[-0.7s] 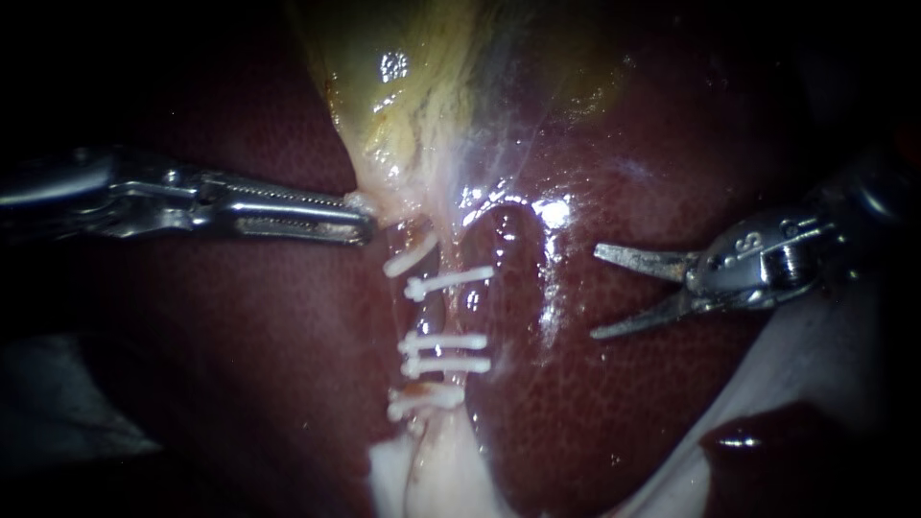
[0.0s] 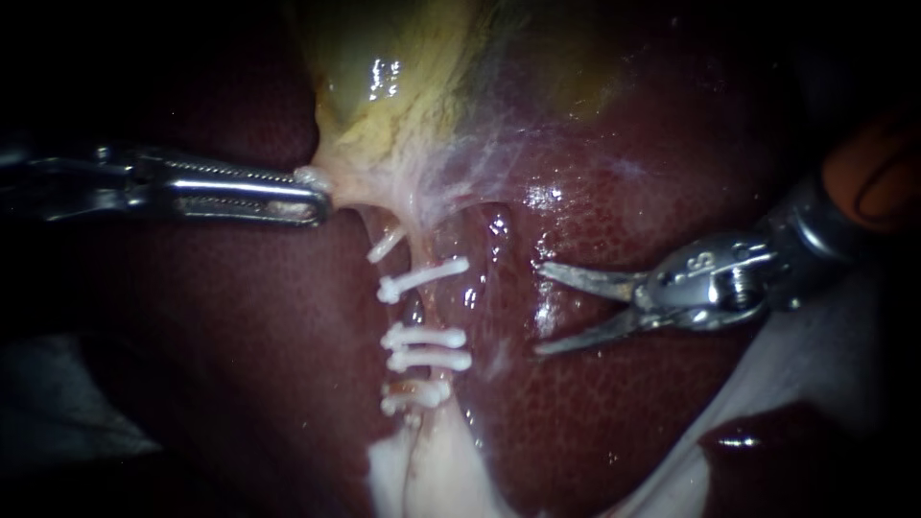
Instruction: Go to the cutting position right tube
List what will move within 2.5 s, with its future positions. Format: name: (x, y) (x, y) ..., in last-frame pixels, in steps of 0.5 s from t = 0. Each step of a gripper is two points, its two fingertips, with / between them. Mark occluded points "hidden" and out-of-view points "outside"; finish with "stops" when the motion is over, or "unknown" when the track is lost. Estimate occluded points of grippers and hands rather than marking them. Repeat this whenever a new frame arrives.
tissue tube with white clips: (427, 311) (427, 311) (427, 311) (415, 311) (407, 312) (406, 315)
right gripper: (538, 268)/(535, 350) (482, 277)/(471, 343) (436, 288)/(413, 344) (383, 303)/(379, 358) (332, 296)/(331, 351) (318, 297)/(317, 352)

